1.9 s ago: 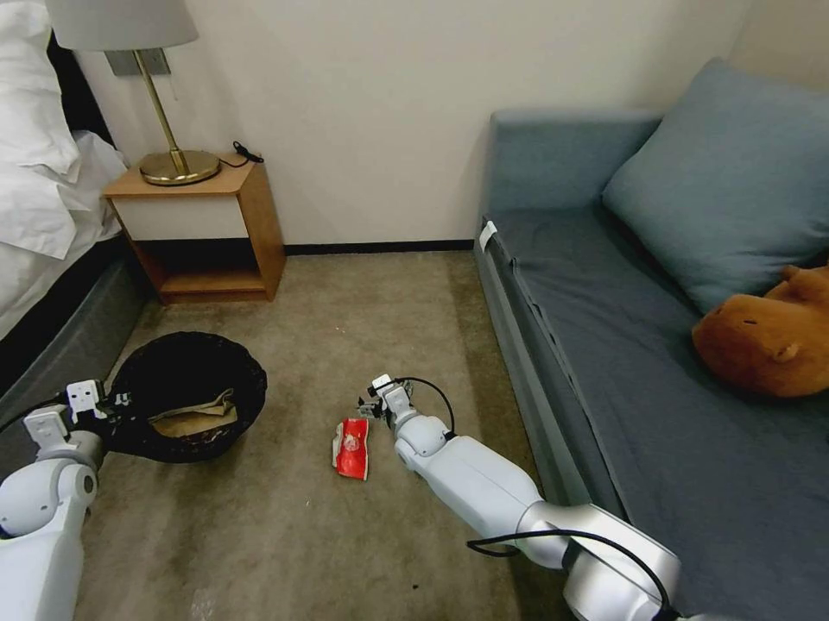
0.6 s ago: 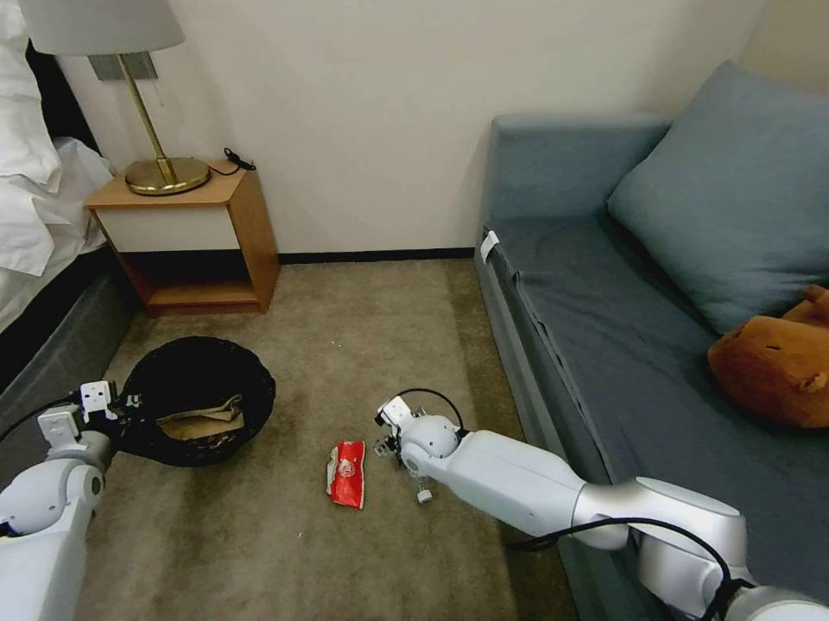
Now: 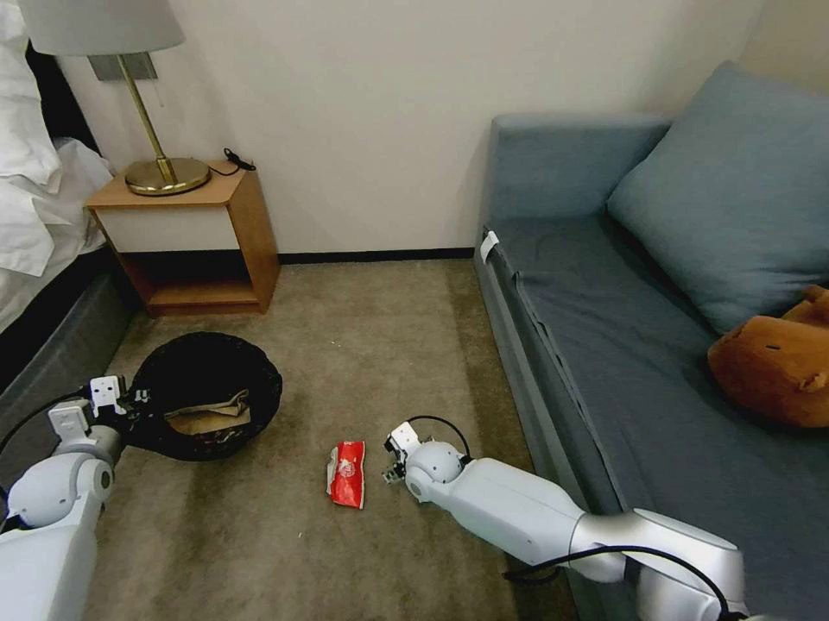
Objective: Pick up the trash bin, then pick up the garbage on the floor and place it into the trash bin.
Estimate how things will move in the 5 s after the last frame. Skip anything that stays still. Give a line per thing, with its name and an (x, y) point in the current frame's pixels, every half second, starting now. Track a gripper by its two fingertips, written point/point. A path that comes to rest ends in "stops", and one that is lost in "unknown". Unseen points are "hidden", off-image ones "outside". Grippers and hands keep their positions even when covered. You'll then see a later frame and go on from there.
trash bin with black liner: (205, 396) (206, 398) (209, 398) (213, 397) (217, 396) (220, 396) (223, 396) (223, 398) (205, 401) (178, 398) (177, 393)
clear plastic bottle with green label: (409, 466) (409, 466) hidden hidden (275, 351) (267, 355) (258, 361) (252, 396) (231, 412) (205, 410) (205, 406)
robot's left gripper: (146, 384)/(148, 384) (148, 387)/(150, 387) (152, 386)/(154, 386) (155, 385)/(157, 385) (161, 384)/(163, 383) (166, 382)/(168, 382) (170, 382)/(172, 382) (173, 385)/(174, 385) (149, 390)/(151, 389) (117, 388)/(119, 387) (115, 381)/(117, 381)
robot's right gripper: (423, 445)/(390, 470) (415, 458)/(391, 476) (405, 455)/(398, 460) (376, 391)/(372, 394) (297, 353)/(292, 357) (240, 360)/(235, 364) (270, 366)/(254, 377) (279, 360)/(239, 387) (313, 381)/(273, 413) (354, 422)/(319, 452) (349, 450)/(315, 483)

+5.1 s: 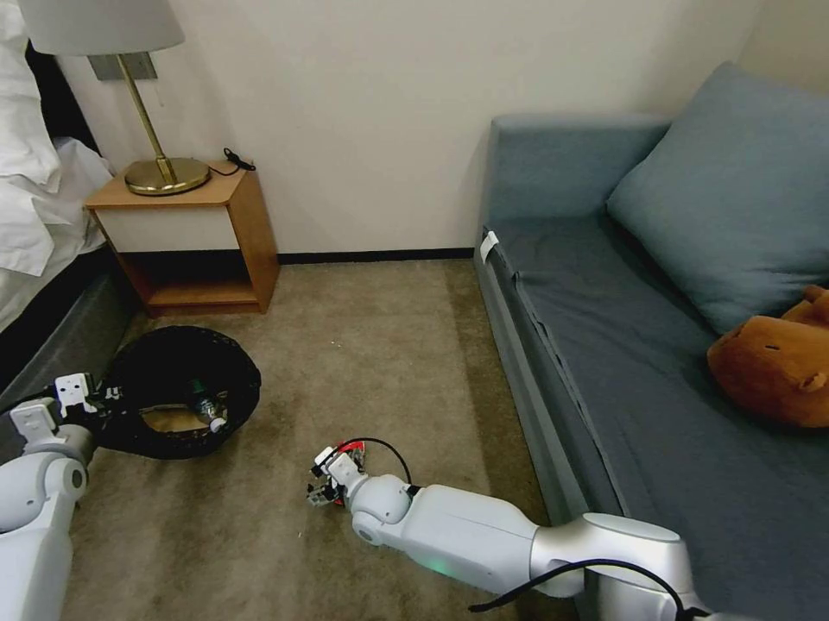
trash bin with black liner: (179, 392) (183, 392) (188, 393) (193, 393) (191, 393) (191, 393) (191, 393) (192, 392) (205, 392) (219, 394) (214, 396)
clear plastic bottle with green label: (206, 405) (211, 405) (216, 406) (222, 406) (219, 406) (220, 406) (223, 406) (226, 406) (232, 404) (249, 408) (244, 407)
red and white wrapper: (346, 474) (345, 473) (344, 472) (343, 471) (344, 459) (310, 430) (251, 389) (193, 348) (247, 339) (235, 346) (216, 367)
robot's left gripper: (117, 382)/(120, 381) (121, 380)/(123, 379) (126, 381)/(128, 380) (132, 383)/(134, 382) (129, 384)/(131, 384) (127, 386)/(129, 385) (125, 383)/(127, 383) (137, 379)/(139, 379) (148, 381)/(150, 380) (164, 385)/(165, 384) (175, 388)/(177, 387)
robot's right gripper: (346, 454)/(311, 487) (346, 464)/(313, 498) (356, 466)/(322, 496) (350, 483)/(331, 498) (344, 485)/(343, 486) (335, 437)/(334, 437) (293, 346)/(293, 346) (166, 363)/(166, 364) (258, 361)/(257, 361) (228, 370)/(227, 371) (243, 372)/(228, 382)

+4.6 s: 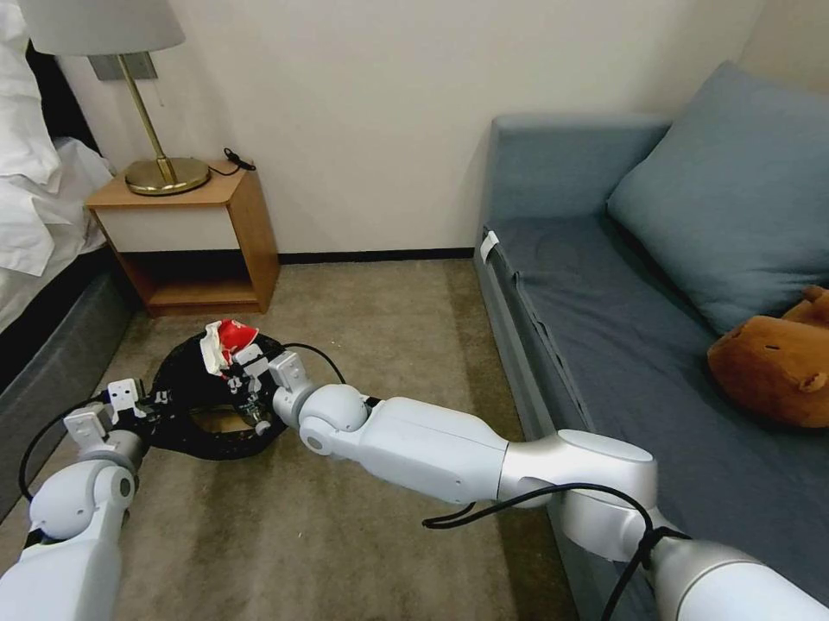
trash bin with black liner: (222, 395) (212, 396) (202, 397) (193, 398) (176, 412) (162, 423) stops
clear plastic bottle with green label: (253, 409) (242, 407) (231, 405) (220, 404) (196, 414) (177, 423) (177, 423) (177, 423) (177, 423) hidden hidden
red and white wrapper: (228, 348) (213, 371) (198, 395) (183, 418) (157, 431) (137, 441) (137, 441) (137, 441) hidden hidden hidden
robot's left gripper: (168, 385)/(170, 384) (174, 388)/(176, 387) (165, 389)/(167, 388) (128, 407)/(130, 405) (97, 426)/(101, 422) (71, 435)/(100, 409) (10, 406)/(74, 379) (109, 349)/(167, 342) (175, 328)/(226, 325) (181, 334)/(231, 332) (179, 335)/(230, 333)
robot's right gripper: (226, 372)/(225, 372) (245, 370)/(225, 383) (260, 355)/(213, 384) (274, 301)/(222, 321) (287, 309)/(237, 328) (293, 316)/(244, 335) (341, 310)/(295, 322) (380, 313)/(337, 320) (408, 311)/(366, 316) (419, 319)/(378, 322) (419, 319)/(378, 322)

